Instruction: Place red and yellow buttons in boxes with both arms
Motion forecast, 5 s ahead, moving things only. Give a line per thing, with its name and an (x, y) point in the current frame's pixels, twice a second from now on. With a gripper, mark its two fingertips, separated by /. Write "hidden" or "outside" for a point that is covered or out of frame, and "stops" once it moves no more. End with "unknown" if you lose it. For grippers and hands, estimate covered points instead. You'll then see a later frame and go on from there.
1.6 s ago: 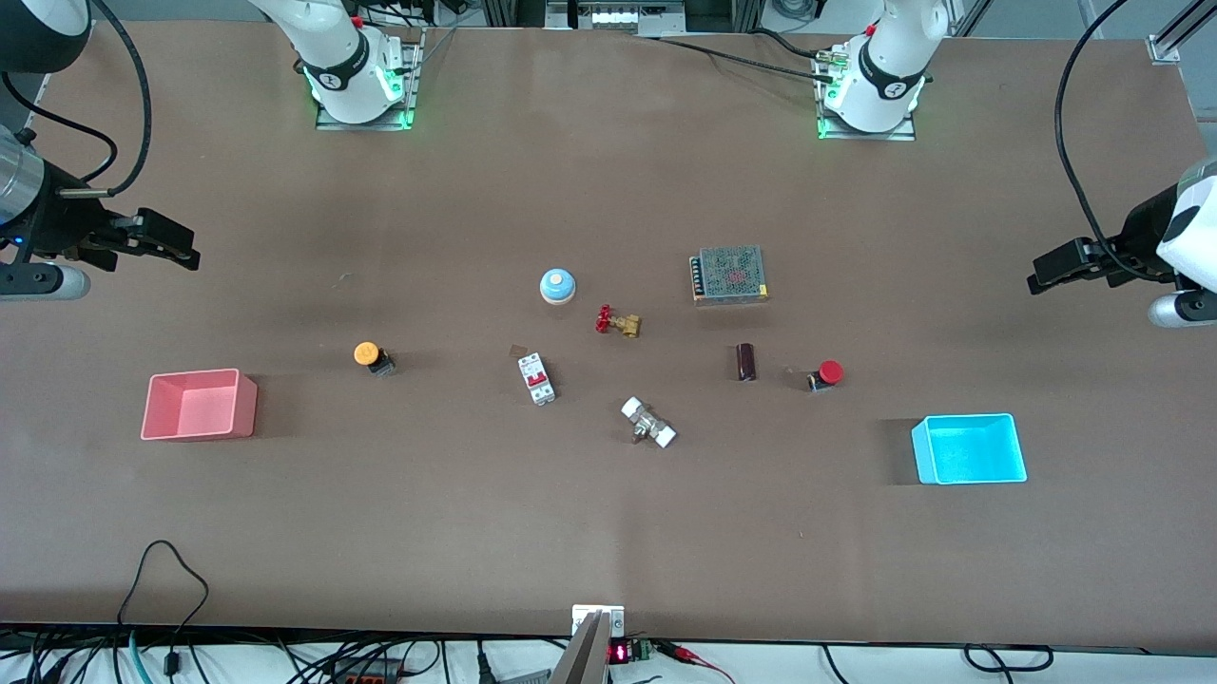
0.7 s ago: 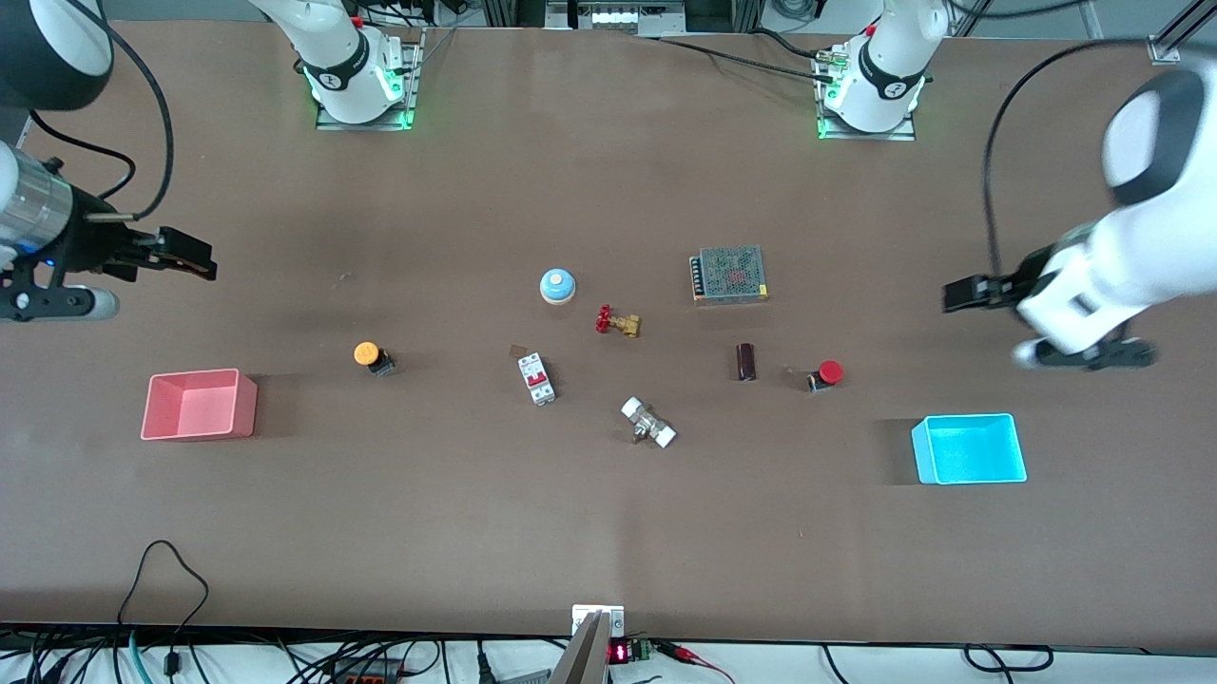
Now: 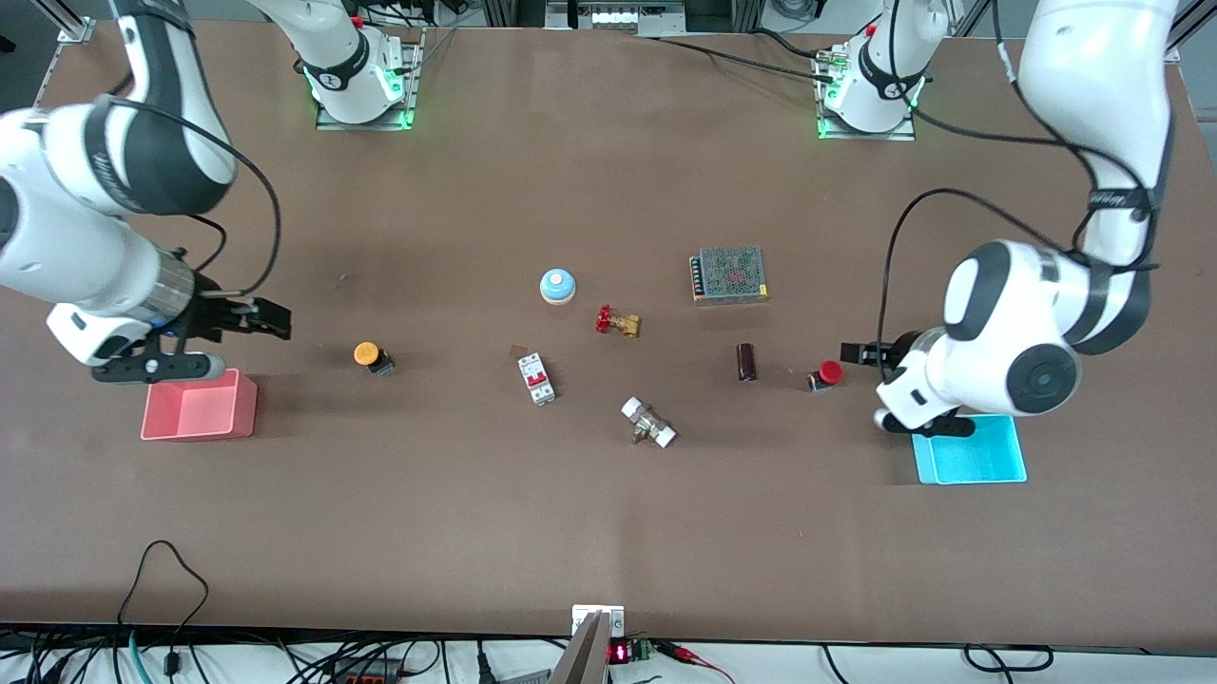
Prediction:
yellow push button: (373, 357) (373, 357) (373, 357) (373, 357) (373, 357) (373, 357) (373, 357) (373, 357) (356, 356) (336, 354) (242, 359)
red push button: (825, 376) (825, 376) (825, 376) (825, 376) (826, 377) (830, 381) (835, 386) (950, 401) (977, 418) (989, 436) (983, 439)
robot's left gripper: (848, 350)/(902, 354) (823, 369)/(875, 372) (813, 384)/(862, 383) (809, 378)/(856, 372) (801, 371)/(847, 364) (805, 371)/(835, 368) (819, 381)/(840, 379) (939, 401)/(962, 397) (976, 408)/(1000, 406) (974, 434)/(998, 432) (964, 434)/(987, 433)
robot's right gripper: (221, 336)/(285, 333) (261, 350)/(320, 349) (314, 355)/(369, 354) (331, 371)/(384, 366) (339, 372)/(390, 366) (342, 372)/(393, 363) (346, 369)/(393, 360) (360, 368)/(384, 363) (362, 368)/(381, 364) (331, 369)/(352, 365) (210, 371)/(234, 368)

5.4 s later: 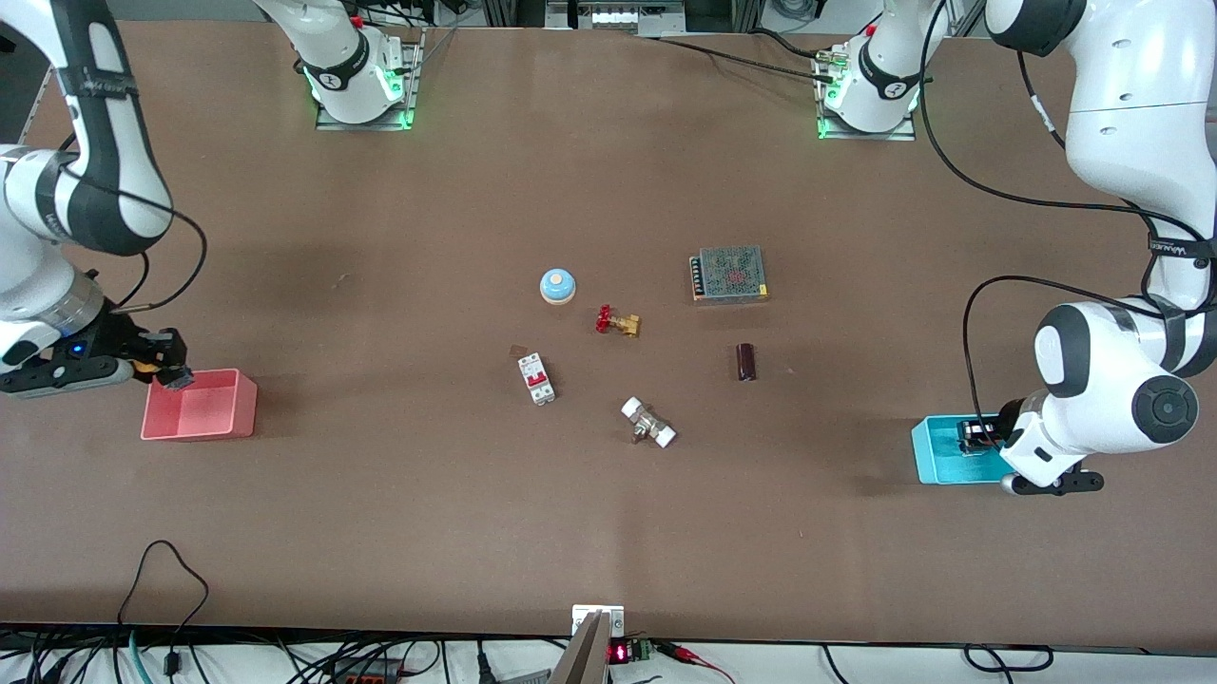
yellow push button: (165, 367) (164, 397) (196, 399) (208, 391) (209, 389) (209, 389) (207, 395) stops
robot's left gripper: (960, 433)/(983, 431) (949, 436)/(971, 434) (946, 435)/(968, 433) (941, 436)/(976, 432) (952, 449)/(1004, 444) (997, 418)/(1058, 414) (1048, 357)/(1118, 353) (1031, 325)/(1100, 319) (1032, 320)/(1100, 314) (1036, 320)/(1105, 313) (1051, 295)/(1122, 289)
robot's right gripper: (151, 380)/(175, 376) (147, 407)/(170, 403) (181, 409)/(201, 406) (201, 397)/(220, 394) (198, 395)/(217, 392) (196, 397)/(215, 394) (191, 405)/(211, 402) (194, 408)/(213, 405) (189, 409)/(217, 404) (178, 411)/(223, 403) (138, 408)/(195, 397)

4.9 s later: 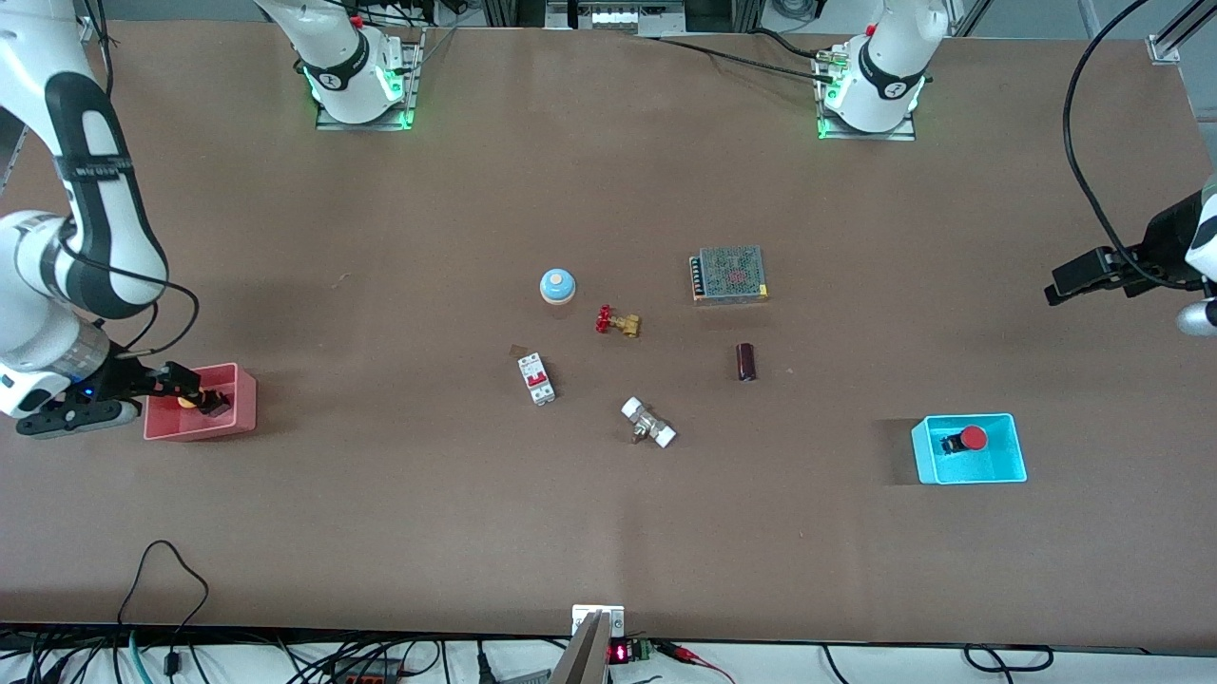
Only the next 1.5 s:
robot's left gripper: (1048, 299)/(1119, 292) (1052, 276)/(1126, 270) stops
robot's right gripper: (144, 411)/(199, 401) (101, 340)/(165, 326) (106, 246)/(182, 238) (115, 237)/(190, 230)

